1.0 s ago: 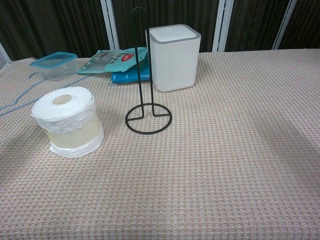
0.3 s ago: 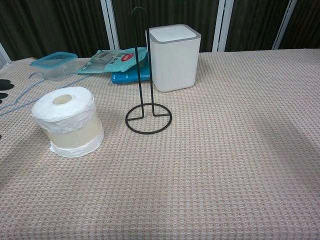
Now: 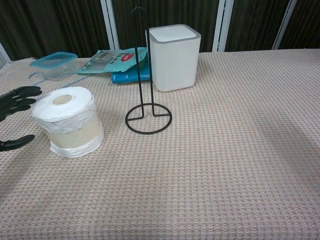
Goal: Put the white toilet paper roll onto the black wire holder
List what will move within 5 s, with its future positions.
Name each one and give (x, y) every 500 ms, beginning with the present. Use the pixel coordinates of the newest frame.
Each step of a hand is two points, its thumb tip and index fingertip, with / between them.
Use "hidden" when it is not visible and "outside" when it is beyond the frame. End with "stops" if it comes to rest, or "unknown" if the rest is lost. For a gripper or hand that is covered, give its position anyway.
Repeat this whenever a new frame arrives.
white toilet paper roll: (69, 121) (70, 121) (73, 119) (71, 111) (63, 42) hidden (140, 1) (141, 7) (139, 18) (144, 101) (146, 100)
black five-fingered robot hand: (34, 136)/(42, 92) (59, 130)/(60, 86) (66, 123)/(63, 88) (63, 114)/(64, 77) (43, 32)/(49, 18) outside outside outside (127, 0)/(133, 0) outside outside

